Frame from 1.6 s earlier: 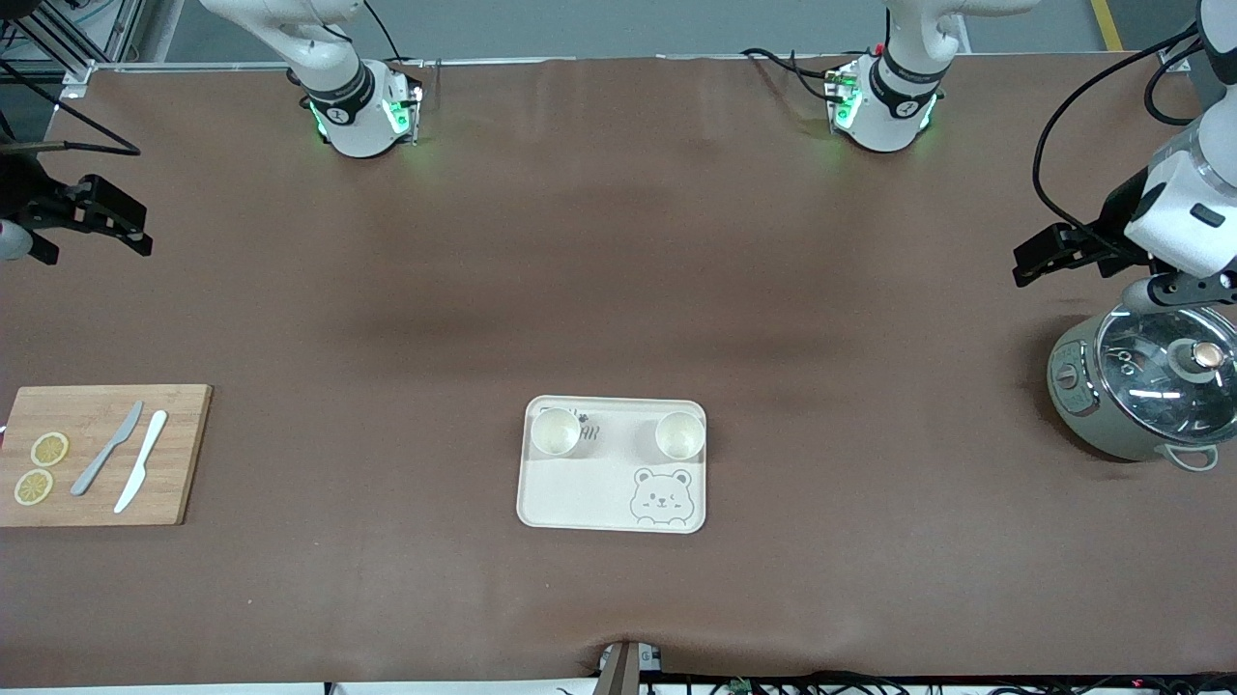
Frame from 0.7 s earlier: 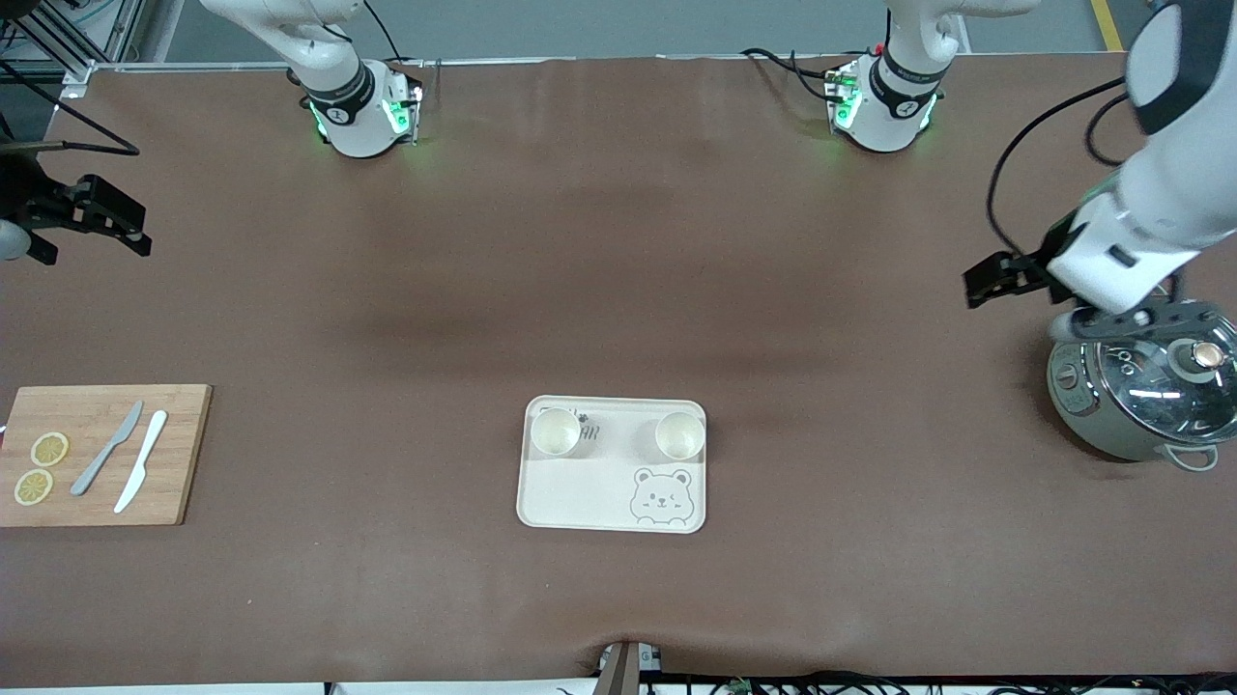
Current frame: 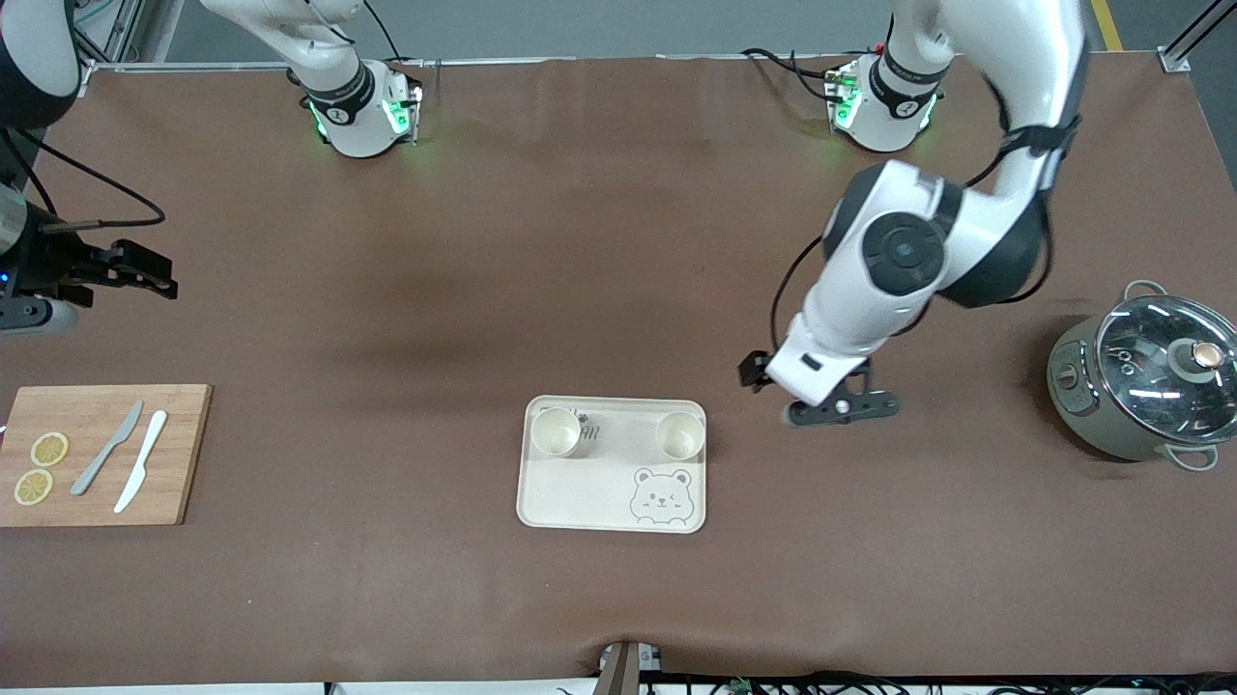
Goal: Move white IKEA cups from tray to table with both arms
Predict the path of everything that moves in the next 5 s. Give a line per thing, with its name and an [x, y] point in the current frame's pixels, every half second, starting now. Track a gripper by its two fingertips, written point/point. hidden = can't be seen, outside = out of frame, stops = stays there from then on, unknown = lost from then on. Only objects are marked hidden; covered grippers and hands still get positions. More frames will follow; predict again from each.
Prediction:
white cup: [555, 430] [555, 430] [555, 430] [555, 430] [555, 430] [555, 430] [555, 430] [555, 430] [545, 434] [450, 418] [309, 390]
white cup: [678, 436] [678, 436] [678, 436] [682, 438] [687, 441] [716, 441] [781, 438] [837, 434] [901, 430] [918, 423] [911, 418]
robot's left gripper: [756, 386]/[818, 380] [690, 420]/[735, 416] [679, 433]/[713, 431] [692, 434]/[695, 434] [690, 441]/[692, 441] [738, 443]/[740, 443] [799, 439]/[801, 439] [851, 431]/[852, 431] [927, 431]/[929, 430] [925, 422]/[927, 421] [918, 427]/[938, 421]
robot's right gripper: [95, 299]/[172, 291] [132, 339]/[204, 332] [263, 386]/[326, 387] [309, 420]/[369, 423] [393, 416]/[445, 434] [456, 426]/[501, 451] [513, 406]/[551, 426] [529, 417]/[554, 430] [538, 426]/[539, 426] [428, 407]/[429, 408] [273, 383]/[274, 383]

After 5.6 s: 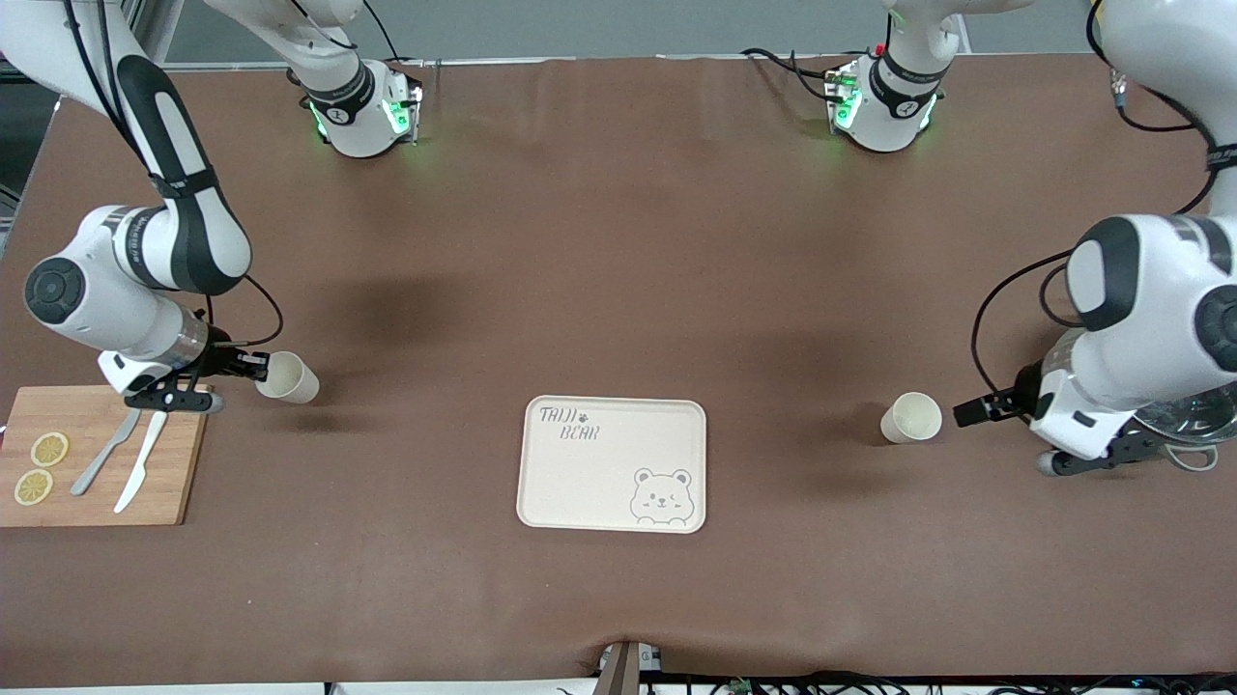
robot's left gripper: [959, 420]/[1016, 406] [1010, 414]/[1074, 398] [1052, 392]/[1124, 377] [1066, 378]/[1140, 364] [1075, 336]/[1154, 322] [1090, 290]/[1171, 279] [1088, 286]/[1169, 276] [1081, 268]/[1161, 258] [1026, 267]/[1106, 263] [1010, 274]/[1091, 271] [1018, 273]/[1099, 271]
robot's right gripper: [260, 376]/[261, 376] [253, 373]/[254, 373] [249, 374]/[269, 374] [145, 394]/[204, 395] [71, 363]/[142, 359] [49, 257]/[132, 249] [56, 238]/[143, 230] stops

